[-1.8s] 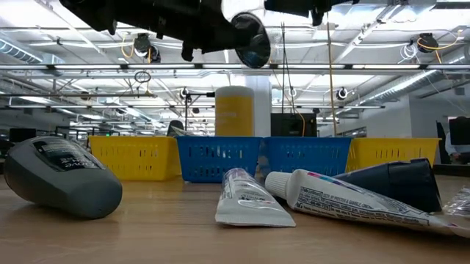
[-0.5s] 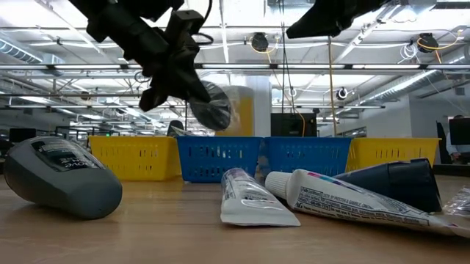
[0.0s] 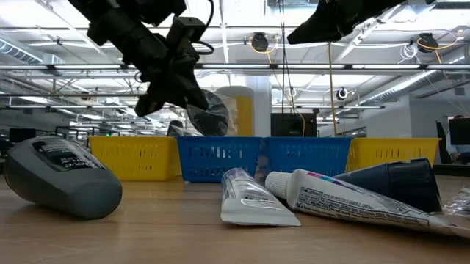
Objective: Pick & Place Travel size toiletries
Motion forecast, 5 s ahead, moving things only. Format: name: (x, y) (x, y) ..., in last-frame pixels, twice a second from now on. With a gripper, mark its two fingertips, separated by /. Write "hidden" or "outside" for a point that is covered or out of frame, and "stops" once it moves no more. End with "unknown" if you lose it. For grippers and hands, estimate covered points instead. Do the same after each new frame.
round mirror in plastic wrap: (210, 114) (209, 144) (209, 146) (209, 149) stops
gray Dove bottle: (62, 177) (62, 177) (62, 177) (62, 177) (62, 177) (62, 177) (62, 177) (62, 177) (64, 177) (66, 177) (72, 169)
robot's left gripper: (205, 111)/(207, 108) (202, 125)/(209, 115) (207, 114)/(217, 96) (203, 84)/(200, 67) (162, 61)/(139, 36) (109, 85)/(63, 64) (90, 134)/(40, 121) (106, 125)/(60, 105) (95, 132)/outside (91, 172)/outside (102, 193)/(13, 211)

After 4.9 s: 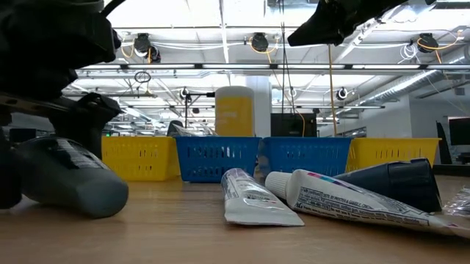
gray Dove bottle: (67, 177) (93, 139) (120, 101) (183, 45) (221, 21) (242, 19) (251, 18) (252, 19) (252, 20) (255, 20) (274, 38)
robot's left gripper: (99, 189)/(11, 205) (84, 201)/(25, 211) (128, 127)/(96, 115) (193, 42)/(189, 35) (224, 31)/(231, 27) (245, 33)/(254, 32) (256, 29)/(265, 25) (257, 29)/(266, 26) (257, 29)/(265, 26) (252, 26)/(262, 26) (231, 34)/(248, 40)
robot's right gripper: (293, 39)/(294, 42) (293, 39)/(294, 42) (293, 39)/(294, 42) (293, 38)/(294, 41) (291, 25)/(290, 29) (277, 18)/(276, 29) (261, 8)/(261, 22) (260, 6)/(260, 18) (261, 7)/(260, 18) (262, 8)/(260, 18) (271, 17)/(271, 25)

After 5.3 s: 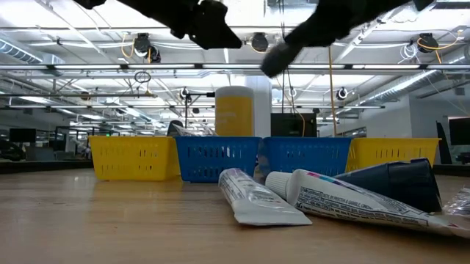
gray Dove bottle: (288, 51) (337, 85) (363, 117) (360, 126) (357, 135) (357, 139) stops
robot's left gripper: (223, 33)/(241, 42) (219, 51)/(236, 51) (220, 68)/(236, 67) (219, 70)/(234, 71) (217, 73)/(233, 74) (214, 72)/(230, 75) (187, 104)/(204, 110) (181, 121)/(198, 123) (172, 134)/(190, 137) (174, 141)/(191, 142) (174, 144)/(190, 145)
robot's right gripper: (289, 35)/(289, 42) (333, 69)/(332, 75) (358, 99)/(357, 103) (353, 126)/(352, 128) (348, 125)/(347, 129) (326, 111)/(326, 116) (309, 85)/(311, 94) stops

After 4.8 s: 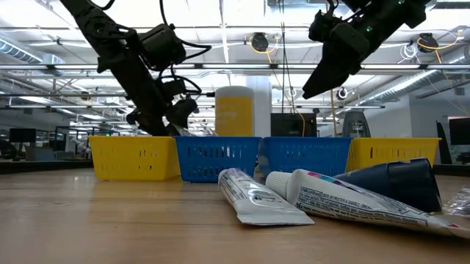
gray Dove bottle: (175, 144) (177, 144) (184, 144) (186, 144) (187, 144) (188, 144) (189, 144) (190, 144) (191, 142) (193, 135) (208, 107)
robot's left gripper: (175, 143)/(191, 143) (177, 144)/(187, 145) (186, 143)/(187, 143) (182, 145)/(190, 145) (187, 138)/(200, 137) (188, 132)/(202, 130) (191, 134)/(205, 132) (192, 139)/(206, 138) (197, 141)/(205, 141) (199, 139)/(206, 139) (215, 101)/(221, 98)

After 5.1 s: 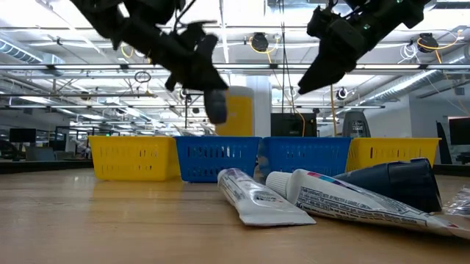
gray Dove bottle: (214, 98) (236, 48) (242, 36) (243, 37) (243, 37) (259, 43) (285, 51) (312, 62) (338, 80) (360, 92) (363, 100)
robot's left gripper: (222, 89)/(227, 86) (246, 38)/(250, 32) (250, 25)/(254, 18) (252, 21)/(255, 13) (252, 24)/(255, 17) (250, 26)/(255, 15) (238, 29)/(246, 15) (233, 31)/(240, 20) stops
robot's right gripper: (303, 79)/(305, 88) (287, 41)/(284, 58) (265, 27)/(262, 45) (250, 18)/(248, 36) (246, 28)/(245, 40) (247, 31)/(246, 43) (259, 41)/(258, 51) (313, 52)/(311, 62) (343, 70)/(340, 79) (360, 85)/(354, 94) (363, 96)/(357, 104)

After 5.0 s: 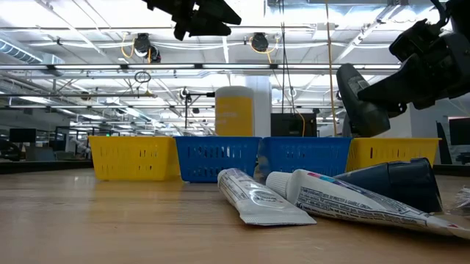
gray Dove bottle: (363, 100) (363, 103) (364, 106) (377, 136) (380, 142) stops
robot's right gripper: (363, 96)/(357, 104) (365, 98)/(358, 108) (367, 103)/(359, 111) (366, 102)/(359, 110) (389, 63)/(373, 81) outside outside outside outside outside outside

